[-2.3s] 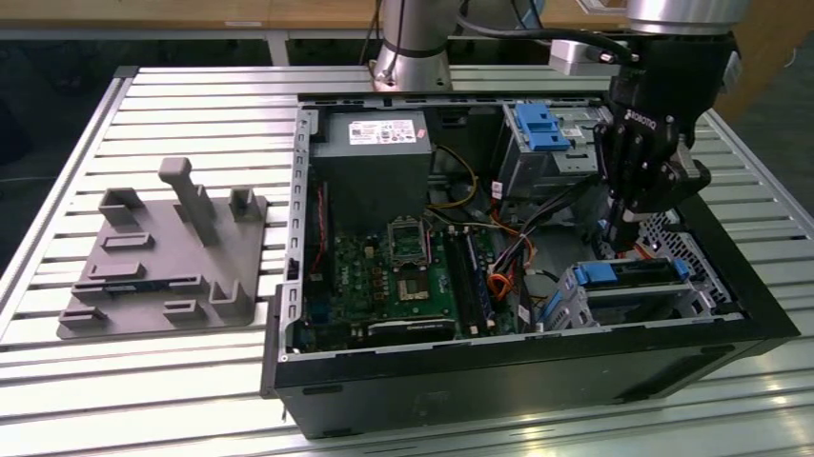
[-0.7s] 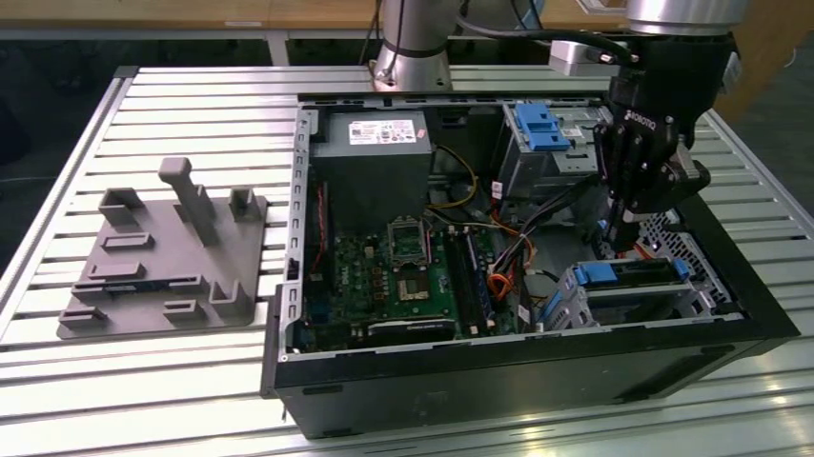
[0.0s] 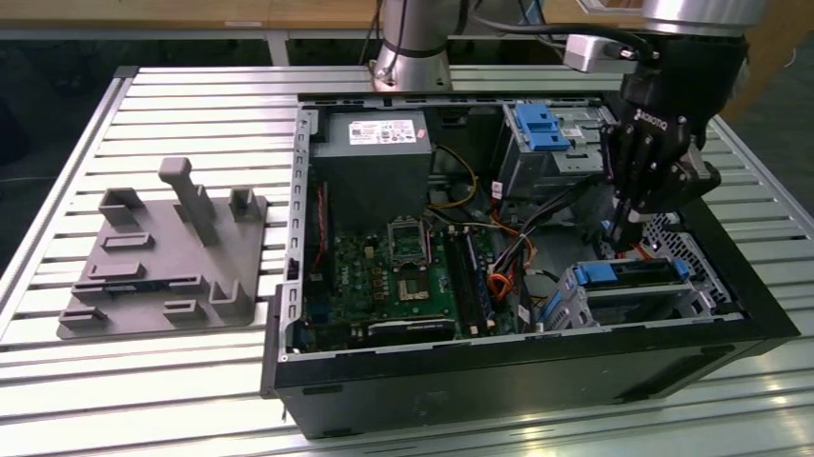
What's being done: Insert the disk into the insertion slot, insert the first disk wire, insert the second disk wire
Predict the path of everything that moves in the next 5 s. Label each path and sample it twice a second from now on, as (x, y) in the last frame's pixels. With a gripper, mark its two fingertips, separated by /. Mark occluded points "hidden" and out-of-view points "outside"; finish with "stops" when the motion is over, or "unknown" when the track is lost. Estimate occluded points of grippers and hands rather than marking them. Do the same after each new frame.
gripper: (620, 239)/(623, 242) (614, 238)/(617, 240) (607, 230)/(609, 233) (605, 226)/(607, 228) (606, 225)/(608, 228) (610, 225)/(612, 228) (613, 226)/(615, 229) stops

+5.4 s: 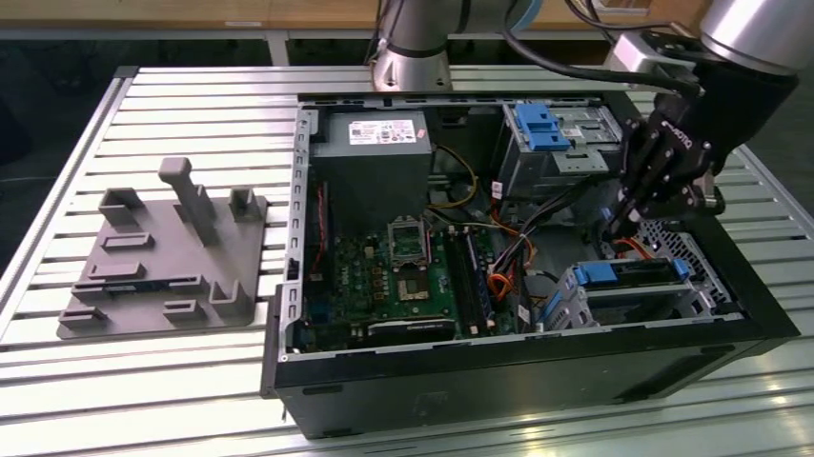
gripper: (618, 230)/(619, 233) (620, 232)/(622, 235) (628, 235)/(630, 238) (629, 241)/(631, 244) (629, 245)/(631, 248) (631, 249)/(633, 252) stops

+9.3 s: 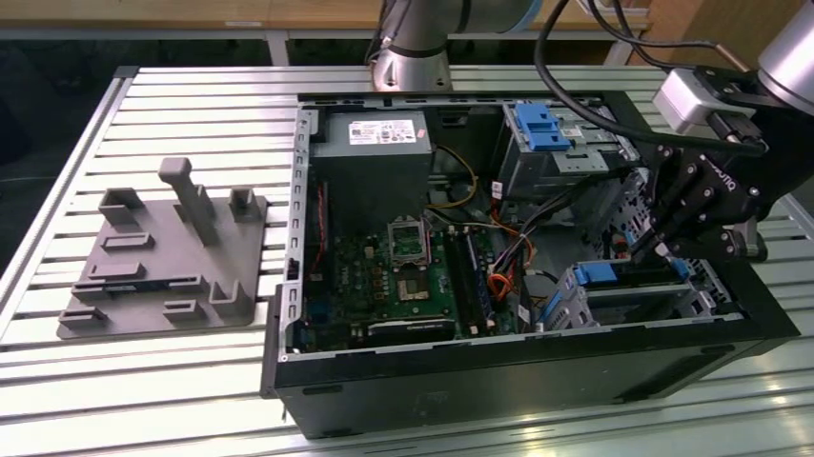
gripper: (641, 259)/(643, 262) (640, 260)/(642, 263) (640, 261)/(641, 264) (639, 261)/(641, 265) (638, 263)/(640, 266) (637, 264)/(639, 268) (637, 266)/(639, 270) (638, 268)/(639, 271) (635, 264)/(641, 276) (635, 257)/(645, 278) (642, 242)/(652, 263)

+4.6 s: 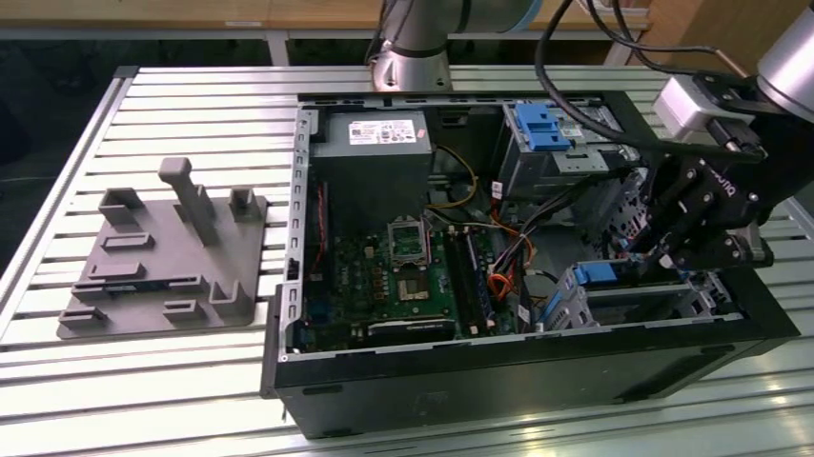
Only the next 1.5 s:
gripper: (636, 255)/(647, 275) (643, 239)/(653, 260) (646, 230)/(657, 250) (646, 224)/(657, 245)

